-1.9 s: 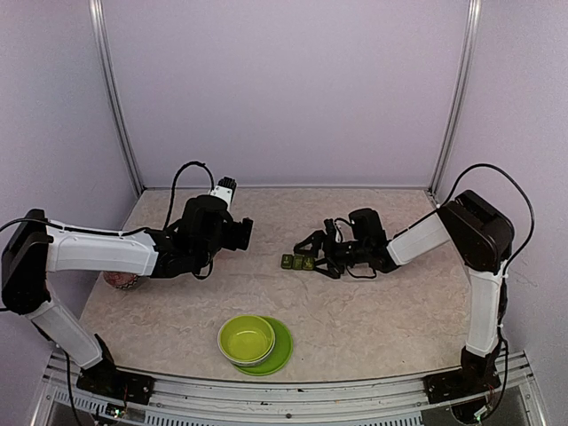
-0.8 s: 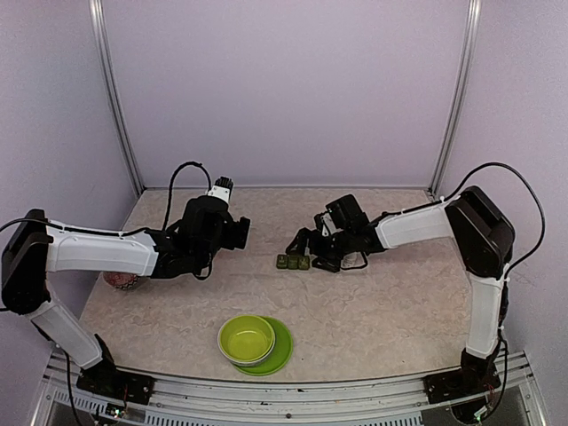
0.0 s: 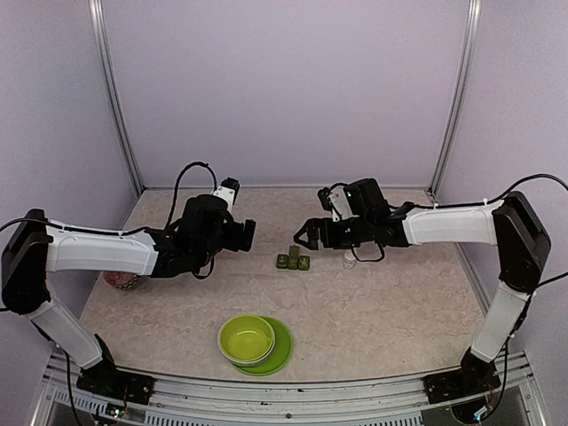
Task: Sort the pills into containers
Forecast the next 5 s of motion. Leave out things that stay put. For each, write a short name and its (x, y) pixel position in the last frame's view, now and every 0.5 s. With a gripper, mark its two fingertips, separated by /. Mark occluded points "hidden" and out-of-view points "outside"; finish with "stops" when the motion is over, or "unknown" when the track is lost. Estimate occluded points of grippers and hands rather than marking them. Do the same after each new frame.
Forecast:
small white pill bottle: (349, 258) (349, 258) hidden hidden hidden (319, 271) hidden (314, 283) stops
white bottle cap: (349, 252) (349, 252) hidden hidden hidden (317, 265) hidden (315, 276) stops
robot's left gripper: (215, 212)/(252, 222) (242, 201)/(277, 215) (249, 210)/(283, 225) (247, 215)/(281, 231) (243, 217)/(277, 232) (237, 215)/(272, 230) (246, 220)/(280, 237) (263, 227)/(292, 250) (298, 239)/(315, 271) (311, 258)/(321, 283) (315, 270)/(321, 285)
robot's right gripper: (295, 239)/(321, 240) (333, 247)/(358, 246) (337, 255)/(359, 252) (343, 258)/(354, 256) (328, 267)/(337, 263) (311, 279)/(320, 273) (304, 289)/(320, 278) (310, 283)/(334, 267) (340, 271)/(366, 266) (348, 270)/(373, 267) (349, 271)/(373, 268)

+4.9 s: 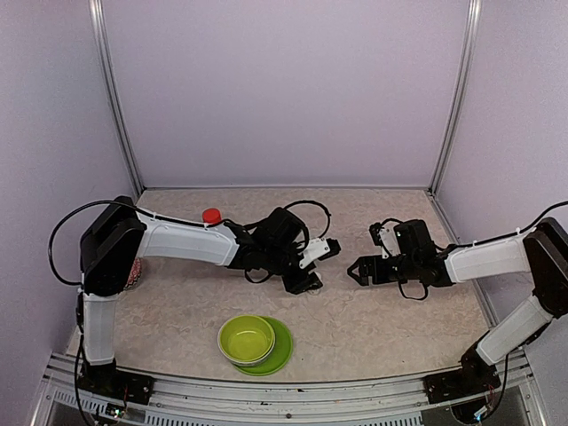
small white pill bottle: (314, 283) (314, 283) (313, 282) (312, 268) (314, 264) (316, 261) (317, 259) (317, 258) (321, 243) (316, 247) (314, 248)
white bottle cap: (315, 276) (315, 276) (314, 275) (309, 260) (308, 257) (307, 256) (308, 255) (308, 254) (312, 239) (306, 244) (304, 245)
robot's left gripper: (314, 269)/(320, 286) (315, 274)/(320, 285) (315, 274)/(319, 282) (309, 256)/(312, 266) (305, 257)/(308, 268) (311, 251)/(313, 263) (312, 250)/(314, 262) (312, 250)/(313, 262) (313, 235)/(317, 244) (313, 231)/(326, 260) (316, 233)/(320, 263)
robot's right gripper: (349, 271)/(373, 268) (349, 271)/(373, 268) (345, 270)/(367, 267) (337, 270)/(342, 263) (341, 265)/(328, 256) (329, 271)/(314, 262) (324, 271)/(312, 265) (321, 269)/(313, 265) (320, 253)/(318, 244) (315, 259)/(314, 250) (311, 258)/(311, 250)

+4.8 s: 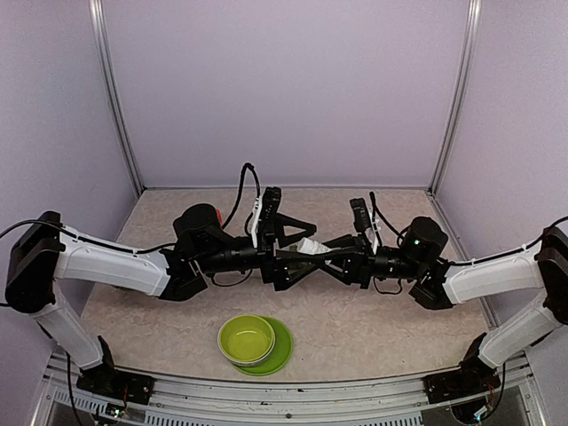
small white pill bottle: (314, 248) (314, 248) (315, 248) (315, 248) (316, 249) (316, 249) (313, 252) (312, 253) (315, 249) (325, 237) (322, 247)
white bottle cap: (304, 246) (304, 245) (304, 243) (305, 243) (305, 244) (305, 245) (302, 248) (302, 249) (305, 245) (315, 233) (312, 244)
robot's left gripper: (315, 229)/(323, 260) (313, 234)/(312, 263) (310, 238)/(310, 255) (309, 241)/(309, 249) (310, 243)/(310, 251) (310, 243)/(310, 251) (309, 233)/(309, 261) (313, 240)/(312, 270) (312, 240)/(313, 269) (312, 243)/(313, 272) (301, 234)/(304, 261)
robot's right gripper: (312, 260)/(312, 251) (311, 256)/(310, 249) (310, 257)/(309, 250) (310, 259)/(309, 252) (311, 262)/(309, 249) (313, 257)/(311, 249) (312, 259)/(310, 252) (309, 261)/(308, 255) (315, 251)/(315, 246) (323, 240)/(324, 234) (321, 253)/(319, 246)

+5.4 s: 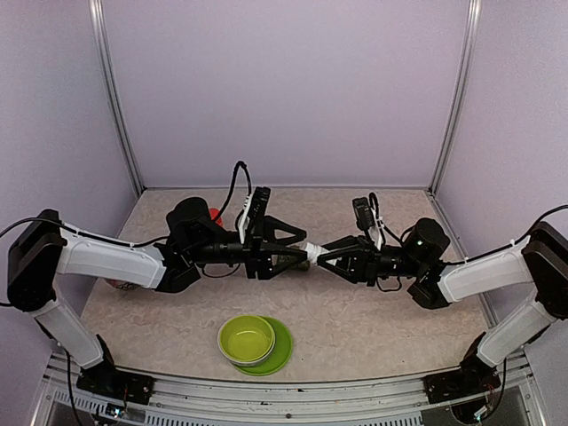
small white pill bottle: (320, 255) (319, 254) (319, 253) (322, 247) (320, 247) (316, 250) (315, 248) (317, 247) (320, 247) (323, 246) (327, 242)
white bottle cap: (311, 252) (308, 249) (309, 248) (311, 242) (309, 244) (305, 246) (305, 245) (302, 241) (297, 236) (290, 234) (270, 247)
robot's left gripper: (305, 235)/(306, 255) (308, 243)/(309, 256) (309, 245)/(309, 254) (310, 241)/(313, 247) (310, 233)/(318, 254) (317, 236)/(318, 261) (314, 238)/(316, 256) (310, 241)/(312, 253) (310, 242)/(311, 248) (293, 232)/(296, 237) (270, 245)/(276, 250)
robot's right gripper: (319, 259)/(316, 252) (319, 258)/(316, 252) (319, 258)/(317, 251) (320, 254)/(319, 246) (320, 255)/(318, 248) (315, 257)/(313, 251) (316, 253)/(314, 247) (316, 253)/(314, 246) (317, 253)/(315, 247) (322, 251)/(320, 245) (328, 247)/(326, 240)

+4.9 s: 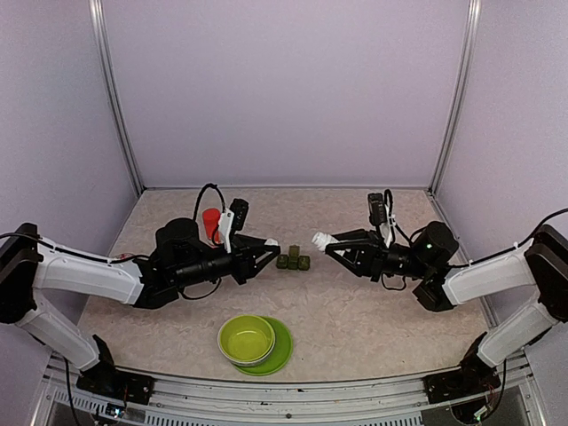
green pill organizer: (293, 260) (293, 260) (293, 260) (293, 260) (293, 260) (293, 260) (293, 260) (293, 260) (294, 260) (301, 262) (311, 264)
small white pill bottle: (327, 242) (328, 243) (330, 244) (331, 245) (331, 246) (332, 246) (335, 247) (339, 248) (340, 247) (342, 247) (346, 244)
white bottle cap: (272, 244) (258, 270) (255, 276) hidden hidden hidden (257, 282) stops
robot's left gripper: (272, 244)/(278, 248) (257, 271)/(263, 274) (251, 279)/(257, 282) (252, 281)/(260, 285) (253, 277)/(263, 281) (251, 252)/(272, 260) (269, 240)/(293, 250) (279, 248)/(297, 257) (281, 251)/(298, 259) (295, 260)/(310, 269) (301, 261)/(316, 271)
robot's right gripper: (327, 247)/(326, 241) (329, 248)/(328, 241) (330, 248)/(329, 241) (331, 248)/(330, 241) (332, 250)/(331, 243) (332, 250)/(332, 243) (335, 250)/(335, 244) (339, 252)/(339, 246) (340, 251)/(340, 245) (341, 251)/(341, 245) (344, 249)/(344, 243)

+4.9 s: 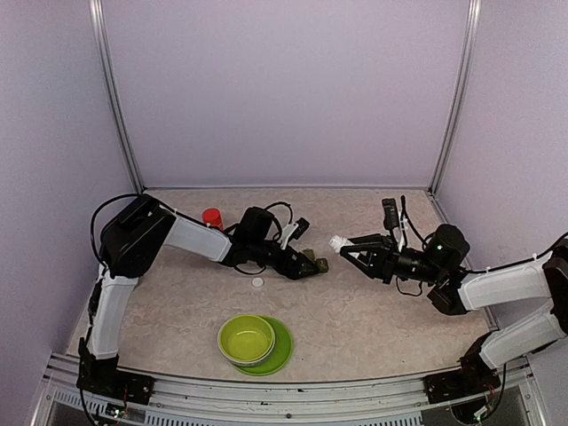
small white pill bottle: (343, 246) (352, 240) (347, 245) (341, 250) (334, 251) (329, 256) (325, 256) (323, 258) stops
robot's left gripper: (304, 262)/(317, 271) (286, 258)/(305, 267) (279, 261)/(301, 274) (274, 255)/(298, 268) (271, 252)/(295, 264) (278, 244)/(301, 255) (275, 249)/(297, 260) stops
robot's right gripper: (342, 249)/(343, 244) (350, 243)/(350, 238) (347, 249)/(348, 244) (339, 251)/(341, 248) (331, 252)/(334, 249) (327, 257)/(330, 255) (322, 256)/(326, 254) (321, 260)/(325, 258) stops

